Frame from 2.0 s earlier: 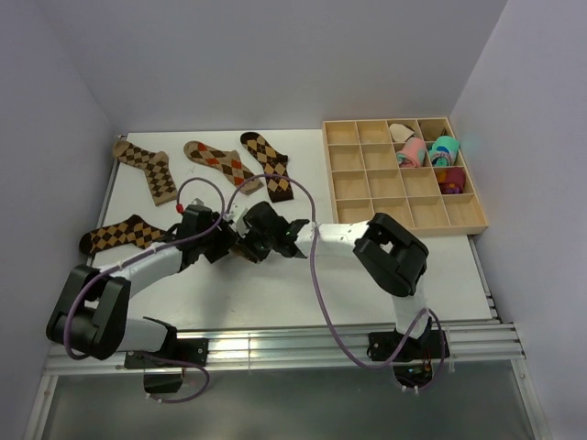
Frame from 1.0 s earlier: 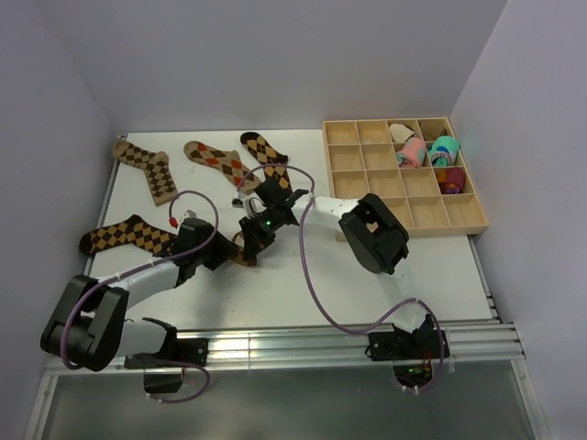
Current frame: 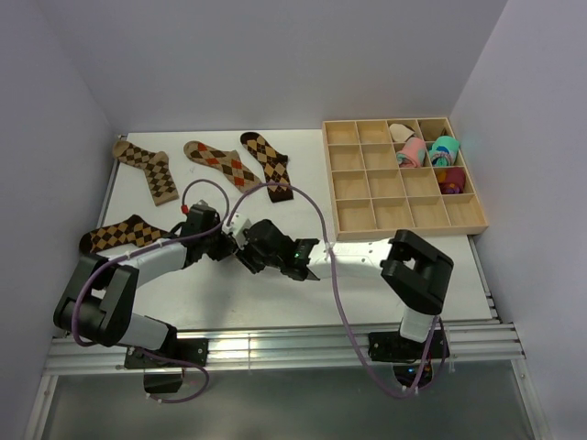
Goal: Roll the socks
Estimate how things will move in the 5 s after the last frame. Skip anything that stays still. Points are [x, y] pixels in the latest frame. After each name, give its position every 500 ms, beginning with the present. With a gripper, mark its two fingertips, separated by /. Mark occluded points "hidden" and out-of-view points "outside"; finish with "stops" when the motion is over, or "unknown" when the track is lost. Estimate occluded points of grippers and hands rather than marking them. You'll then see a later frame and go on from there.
robot's left gripper: [235, 250]/[240, 246] [235, 250]/[241, 246] [235, 249]/[240, 244] [223, 253]/[241, 238] [225, 261]/[242, 245] [234, 258]/[244, 247] [239, 252]/[245, 247] [239, 251]/[246, 246] [240, 251]/[246, 246] [241, 250]/[247, 245] [231, 255]/[249, 241]
robot's right gripper: [240, 259]/[246, 250] [243, 267]/[252, 254] [247, 257]/[248, 255] [249, 257]/[250, 257] [248, 260]/[250, 259] [249, 258]/[251, 258] [256, 258]/[264, 256] [252, 260]/[260, 251] [247, 267]/[256, 253] [250, 258]/[255, 251] [247, 260]/[252, 254]

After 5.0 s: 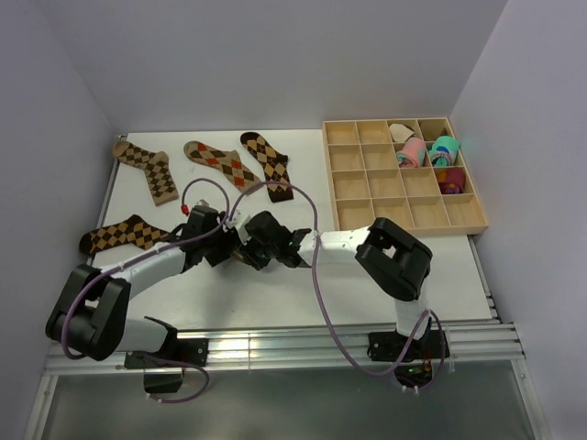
tan and brown rolled sock: [241, 254] [234, 270] [236, 270] [238, 269] [240, 269] [244, 267] [250, 264] hidden hidden hidden hidden
robot's left gripper: [230, 255]/[248, 240] [214, 262]/[231, 245] [212, 272]/[224, 253] [223, 280]/[234, 262] [224, 274]/[235, 258] [228, 268]/[236, 257] [239, 259]/[242, 255] [245, 254]/[248, 251] [246, 254]/[250, 251] [246, 253]/[250, 251] [217, 229]/[232, 217]
robot's right gripper: [247, 261]/[251, 255] [242, 279]/[245, 273] [244, 276]/[248, 272] [242, 276]/[246, 272] [244, 274]/[247, 272] [246, 271]/[249, 270] [257, 266]/[267, 260] [247, 265]/[262, 246] [245, 273]/[259, 253] [253, 260]/[254, 258] [257, 263]/[260, 259]

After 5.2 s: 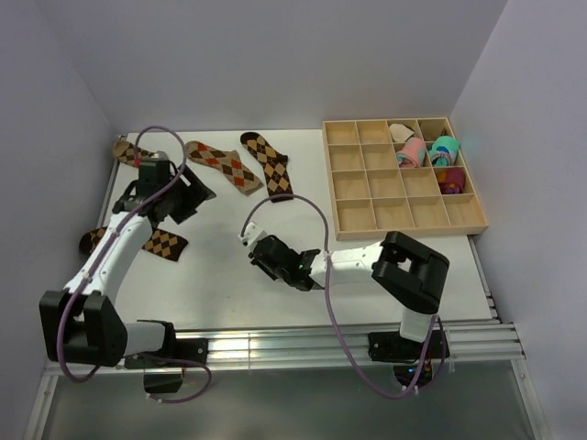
robot's left gripper: [196, 210]/[213, 194] [140, 212]/[164, 188] [120, 233]/[147, 209] stops
robot's right gripper: [267, 262]/[270, 257] [298, 224]/[303, 221] [353, 160]/[359, 160] [374, 154]/[379, 155] [382, 156]/[386, 159] [373, 158]/[377, 161] [373, 161]/[377, 165] [370, 157]/[379, 165] [369, 153]/[383, 165] [372, 139]/[394, 155] [309, 163]/[317, 163]

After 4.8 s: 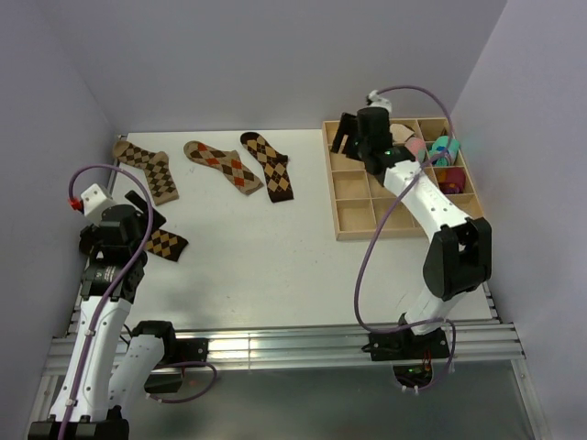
dark brown argyle sock: [271, 166] [271, 166] [271, 166] [275, 198] [272, 222] [271, 223] [271, 223] [271, 223] [271, 223] [266, 222] [261, 221]
tan sock with red diamonds: [225, 165] [225, 165] [225, 165] [225, 165] [223, 167] [223, 167] [219, 164] [199, 164] stops
robot's left gripper: [120, 233]/[149, 209] [124, 232]/[152, 210] [126, 232]/[154, 210] [141, 231]/[169, 212] [169, 211]/[196, 194] [225, 175]/[247, 159] [229, 175]/[248, 160] [202, 175]/[221, 157] [198, 171]/[222, 152] [181, 234]/[205, 215] [177, 237]/[204, 218]
robot's right gripper: [335, 142]/[359, 149] [286, 187]/[289, 186] [281, 194]/[284, 193] [283, 228]/[286, 228] [268, 258]/[275, 255] [278, 252]/[296, 245] [283, 253]/[303, 246] [287, 254]/[302, 248] [276, 248]/[282, 245] [249, 250]/[255, 246] [252, 255]/[263, 240]

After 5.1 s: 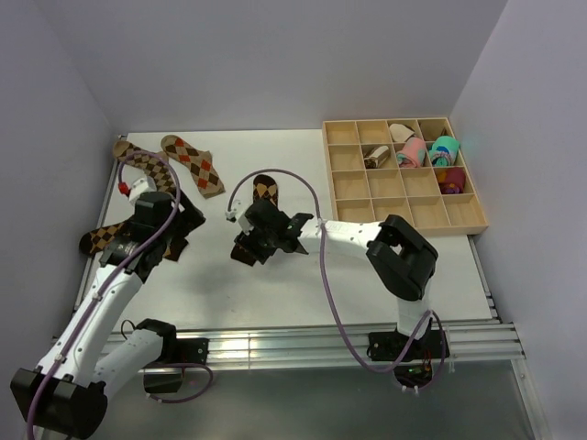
robot's left gripper: [172, 231]/[199, 212] [143, 228]/[172, 207] [142, 230]/[169, 208] [148, 230]/[176, 209] [169, 246]/[194, 226] [204, 260]/[224, 241] [219, 258]/[233, 243] [229, 253]/[232, 250] stops
robot's right gripper: [253, 256]/[262, 242] [246, 262]/[251, 251] [244, 265]/[249, 253] [242, 258]/[242, 258] [239, 258]/[239, 258] [242, 260]/[242, 260] [242, 260]/[242, 260] [243, 259]/[243, 259] [245, 263]/[252, 257] [239, 266]/[248, 253] [236, 270]/[243, 257]

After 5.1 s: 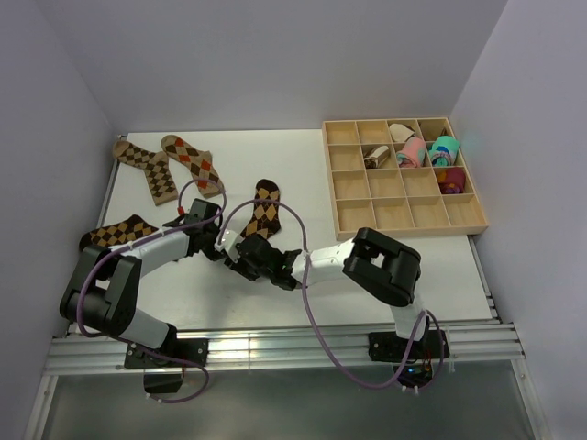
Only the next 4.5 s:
robot's left gripper: [232, 251]/[232, 251] [232, 251]/[232, 251] [217, 250]/[230, 235] [222, 251]/[232, 241] [232, 248]/[238, 243] [237, 245]/[242, 241] [233, 246]/[237, 242] [220, 224]/[223, 223] [221, 237]/[222, 236] [229, 261]/[231, 259]
robot's right gripper: [238, 266]/[242, 258] [240, 261]/[240, 261] [247, 252]/[247, 252] stops

